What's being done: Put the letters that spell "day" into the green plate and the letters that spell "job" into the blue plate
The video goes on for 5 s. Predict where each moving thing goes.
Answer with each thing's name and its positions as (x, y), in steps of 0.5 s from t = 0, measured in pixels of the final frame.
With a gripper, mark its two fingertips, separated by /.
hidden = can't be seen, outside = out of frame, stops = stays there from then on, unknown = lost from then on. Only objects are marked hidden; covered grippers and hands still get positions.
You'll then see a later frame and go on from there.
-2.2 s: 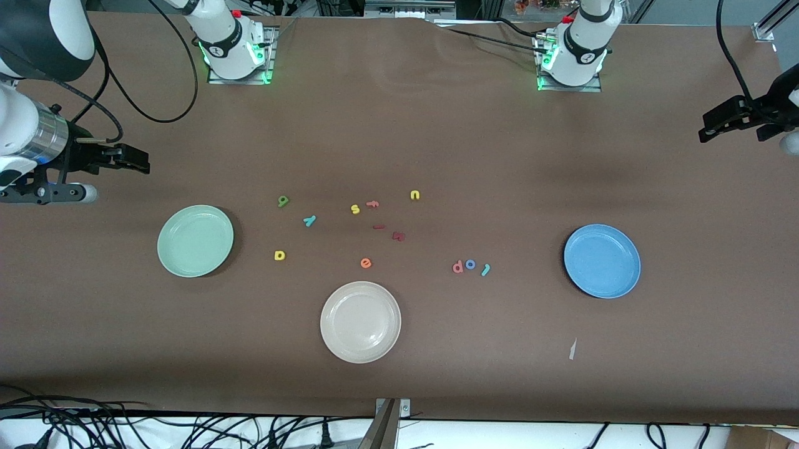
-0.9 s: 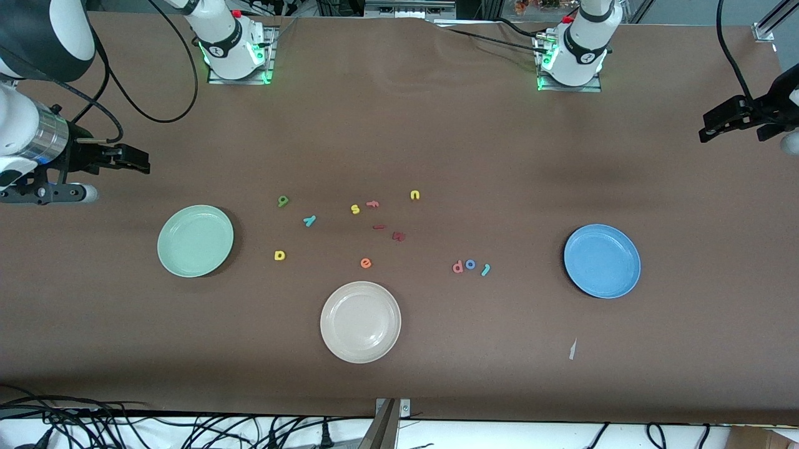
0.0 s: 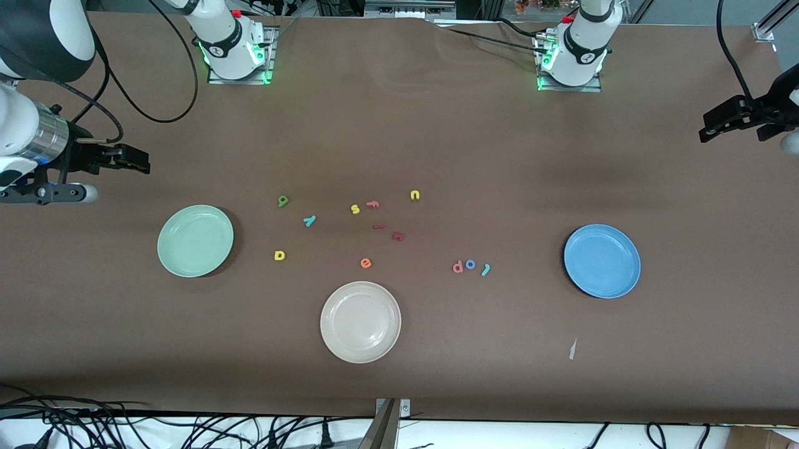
robot's right gripper: (101, 170)/(147, 169) (102, 171)/(148, 170) (104, 171)/(150, 171) (104, 173)/(150, 173) (116, 183)/(162, 181) (157, 194)/(201, 190) (197, 184)/(237, 192) (244, 183)/(274, 200) (256, 177)/(282, 197) (259, 176)/(283, 197) (266, 180)/(287, 201)

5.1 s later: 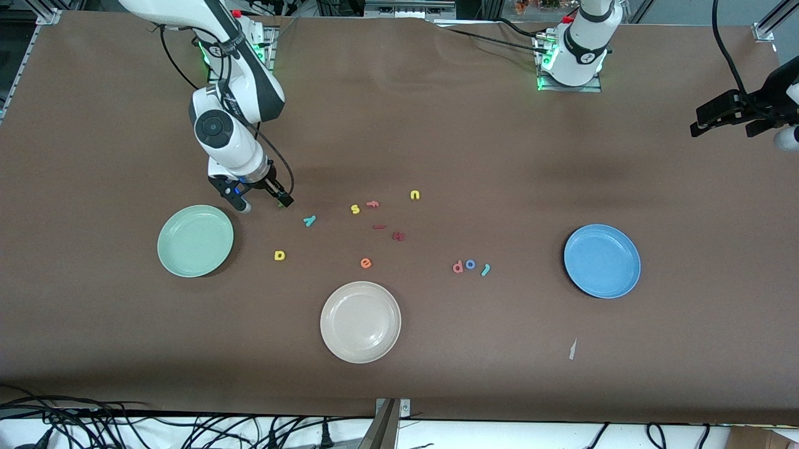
green letter d: (283, 201) hidden hidden hidden hidden hidden hidden hidden hidden (211, 222) (210, 223)
robot's left gripper: (694, 131)/(745, 131) (692, 131)/(744, 131) (689, 130)/(741, 131) (690, 131)/(742, 131) (690, 131)/(742, 131) (692, 131)/(744, 131) (701, 132)/(752, 131) (696, 128)/(747, 128) (648, 160)/(698, 164) (589, 211)/(634, 219) (530, 248)/(571, 259)
robot's right gripper: (267, 181)/(288, 202) (272, 188)/(291, 208) (274, 189)/(292, 208) (275, 190)/(291, 207) (277, 192)/(291, 206) (280, 196)/(288, 203) (281, 196)/(287, 202) (262, 194)/(269, 200) (220, 207)/(228, 212) (203, 213)/(212, 218) (201, 216)/(211, 220)

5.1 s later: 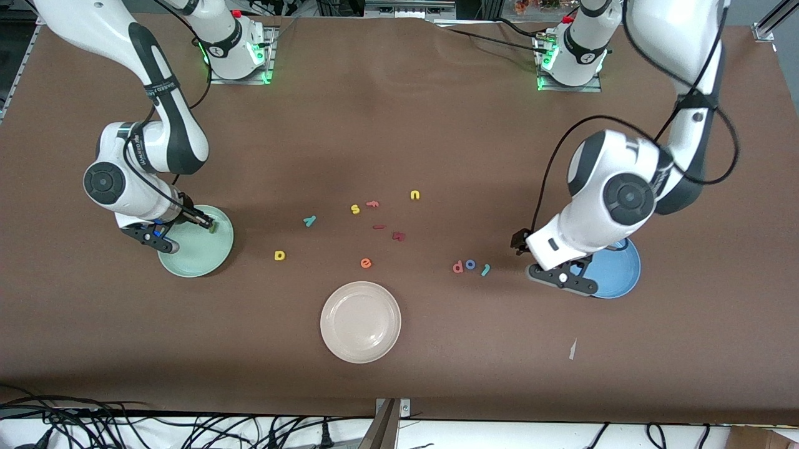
robot's left gripper: (520, 251)/(559, 262) (510, 264)/(546, 274) (484, 268)/(516, 280) (472, 264)/(503, 274) (476, 268)/(504, 277) (480, 270)/(499, 276) (485, 272)/(494, 275) (493, 278)/(497, 279) (548, 275)/(552, 276) (588, 260)/(592, 261) (575, 258)/(599, 266)
robot's right gripper: (198, 215)/(210, 222) (197, 209)/(226, 223) (240, 198)/(266, 216) (281, 189)/(302, 212) (299, 195)/(318, 218) (299, 203)/(317, 224) (299, 207)/(315, 227) (304, 213)/(314, 225) (307, 216)/(312, 222) (305, 217)/(310, 223) (254, 223)/(262, 228)

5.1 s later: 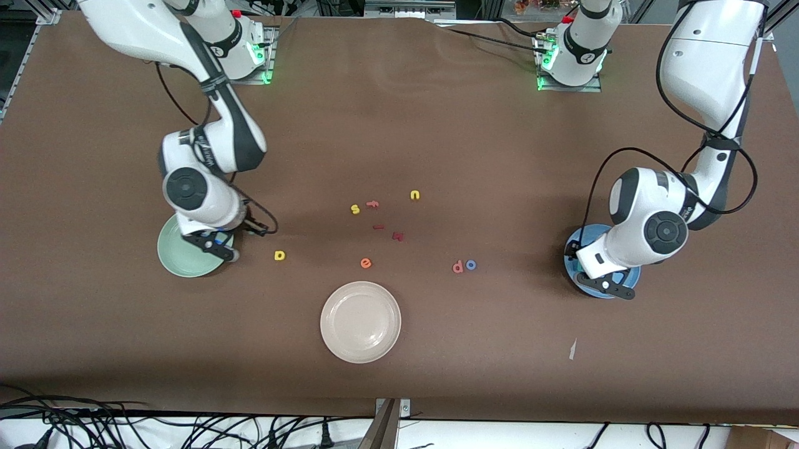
robot's left gripper: (570, 257)/(596, 266) (497, 250)/(521, 256) (461, 253)/(484, 261) (464, 254)/(487, 263) (461, 253)/(483, 263) (460, 257)/(481, 266) (460, 259)/(478, 267) (465, 263)/(474, 267) (493, 271)/(502, 275) (552, 260)/(561, 265) (590, 251)/(600, 257)
robot's right gripper: (246, 225)/(254, 229) (195, 234)/(205, 236) (196, 233)/(228, 241) (224, 231)/(257, 240) (260, 241)/(293, 246) (263, 248)/(295, 252) (264, 253)/(293, 255) (270, 255)/(290, 257) (276, 257)/(285, 258) (271, 256)/(281, 258) (228, 247)/(238, 249)

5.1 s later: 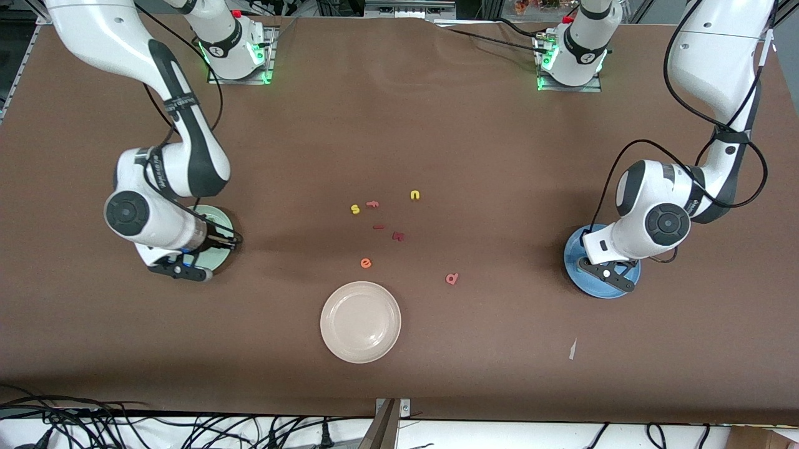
robot's left gripper: (589, 251)/(602, 257) (559, 250)/(582, 263) (485, 254)/(507, 262) (451, 263)/(473, 271) (439, 267)/(460, 274) (445, 272)/(466, 279) (448, 275)/(466, 281) (453, 279)/(464, 282) (468, 281)/(478, 285) (534, 267)/(544, 271) (602, 255)/(612, 260)
robot's right gripper: (222, 244)/(232, 246) (192, 231)/(203, 233) (173, 225)/(207, 229) (178, 208)/(218, 209) (173, 191)/(217, 189) (136, 169)/(183, 167) (98, 155)/(147, 158) (88, 156)/(136, 157) (81, 157)/(129, 157) stops

